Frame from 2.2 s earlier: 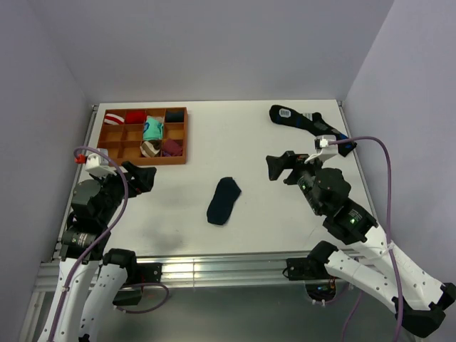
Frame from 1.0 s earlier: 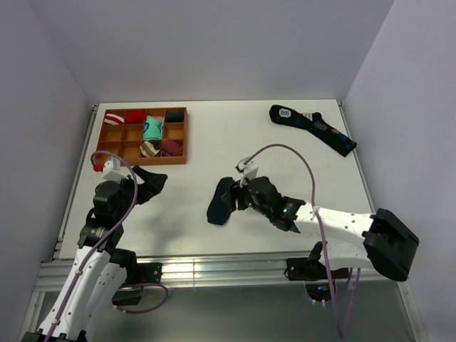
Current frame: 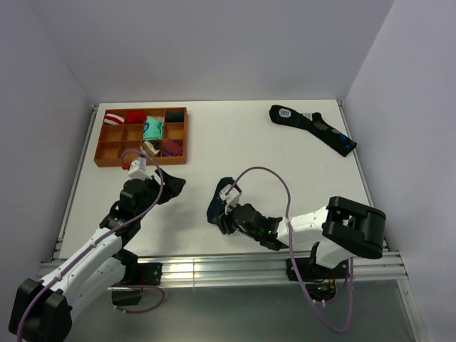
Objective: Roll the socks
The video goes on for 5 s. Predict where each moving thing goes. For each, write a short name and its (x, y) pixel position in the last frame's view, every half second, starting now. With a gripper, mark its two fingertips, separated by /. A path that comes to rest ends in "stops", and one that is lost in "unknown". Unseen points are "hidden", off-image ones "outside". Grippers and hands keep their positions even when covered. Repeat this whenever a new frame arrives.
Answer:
robot's left gripper: (170, 186)/(184, 180) (172, 186)/(186, 180) (172, 186)/(186, 180) (173, 186)/(186, 180) (173, 187)/(187, 182) (180, 194)/(188, 191) (196, 201)/(204, 201) (200, 208)/(211, 210) (205, 211)/(215, 214) (209, 209)/(220, 213) (210, 207)/(221, 212)
robot's right gripper: (213, 219)/(219, 213) (212, 223)/(217, 218) (212, 223)/(217, 218) (209, 224)/(215, 218) (212, 222)/(214, 219) (217, 214)/(219, 212) (219, 219)/(221, 219) (221, 220)/(222, 220) (222, 217)/(224, 218) stops

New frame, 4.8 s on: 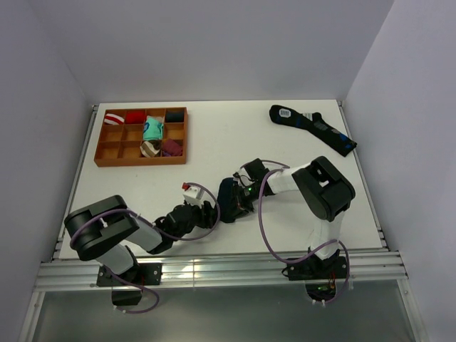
robot's left gripper: (211, 208)/(221, 211) (208, 209)/(220, 214) (210, 209)/(222, 214) (213, 206)/(223, 210) (218, 208)/(221, 209) (222, 209)/(222, 209) (214, 208)/(223, 210) (209, 214)/(219, 217) (216, 209)/(225, 212) (221, 207)/(226, 209) (225, 207)/(225, 207)

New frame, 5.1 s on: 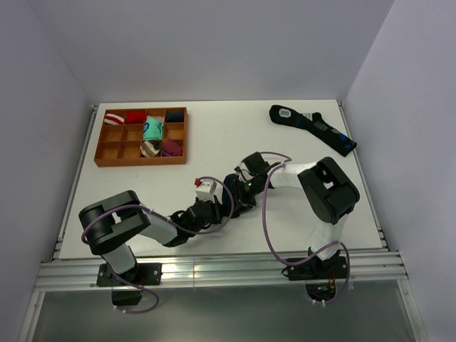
dark navy sock: (233, 197) (233, 198) (232, 202) (230, 204) (229, 206) (228, 207) (228, 207) (227, 207) (227, 208) (227, 208) (230, 207)
robot's left gripper: (225, 207)/(225, 207) (225, 210)/(225, 210) (222, 213)/(223, 213) (219, 216)/(220, 216) (218, 216)/(218, 216) (217, 217)/(217, 217) (217, 217)/(217, 217) (216, 217)/(217, 217) (216, 217)/(216, 217) (207, 211)/(214, 211) (207, 214)/(214, 215)
robot's right gripper: (228, 213)/(231, 215) (237, 206)/(241, 206) (224, 207)/(227, 204) (226, 217)/(229, 215) (223, 219)/(226, 217) (218, 223)/(221, 221) (219, 224)/(222, 222) (218, 226)/(223, 222) (220, 224)/(221, 223) (219, 224)/(219, 224) (225, 221)/(226, 221)

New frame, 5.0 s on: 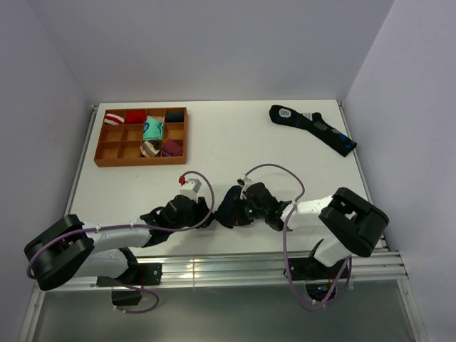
robot's left gripper: (207, 214)/(214, 215) (213, 212)/(221, 214) (213, 215)/(221, 217) (216, 212)/(223, 215) (216, 214)/(223, 216) (219, 212)/(223, 214) (225, 210)/(226, 211) (217, 214)/(218, 214) (212, 217)/(213, 218) stops
robot's right gripper: (225, 221)/(226, 221) (227, 222)/(228, 222) (227, 222)/(228, 222) (228, 222)/(228, 222) (228, 222)/(228, 223) (227, 222)/(228, 223) (229, 219)/(233, 219) (243, 214)/(247, 214) (227, 219)/(231, 217) (222, 223)/(226, 220) (221, 224)/(225, 221)

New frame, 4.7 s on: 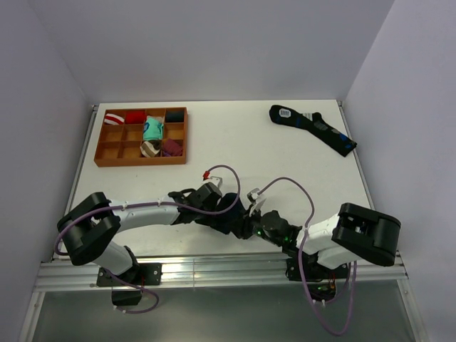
dark navy sock: (229, 213) (229, 214) (229, 216) (229, 217) (229, 218) (231, 218) (234, 216) (235, 216) (236, 216) (237, 215) (238, 213)
robot's left gripper: (213, 220)/(214, 221) (214, 220)/(215, 220) (215, 220)/(216, 221) (215, 220)/(216, 220) (216, 219)/(217, 219) (210, 216)/(216, 217) (208, 212)/(215, 212) (216, 212)/(223, 214) (216, 217)/(224, 220) (217, 219)/(225, 222) (222, 217)/(224, 218)
robot's right gripper: (225, 224)/(229, 221) (218, 225)/(222, 222) (216, 225)/(221, 222) (217, 229)/(221, 226) (218, 227)/(219, 227) (224, 227)/(225, 227) (228, 227)/(228, 227) (228, 229)/(229, 229) (229, 228)/(229, 229) stops

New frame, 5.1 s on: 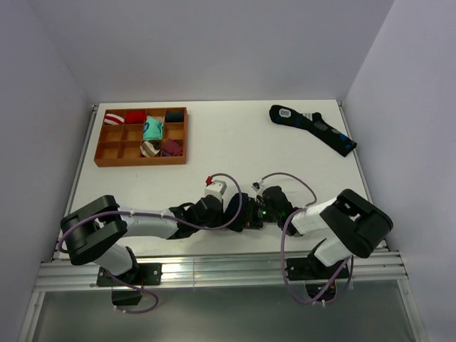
dark navy sock: (238, 212) (237, 211) (237, 213) (236, 214) (236, 214) (236, 215) (235, 216) (235, 218) (234, 220) stops
robot's left gripper: (223, 217)/(224, 217) (225, 217)/(225, 217) (221, 220)/(222, 220) (220, 220)/(221, 220) (221, 221)/(222, 221) (222, 221)/(223, 221) (223, 220)/(223, 220) (223, 220)/(224, 220) (222, 219)/(225, 219) (215, 214)/(220, 214) (214, 212)/(220, 213)
robot's right gripper: (232, 224)/(234, 225) (244, 217)/(247, 217) (239, 219)/(243, 217) (228, 226)/(232, 223) (225, 223)/(230, 221) (225, 225)/(229, 223) (227, 228)/(231, 225) (226, 228)/(230, 226) (226, 227)/(227, 227) (225, 230)/(226, 230) (227, 232)/(227, 232)

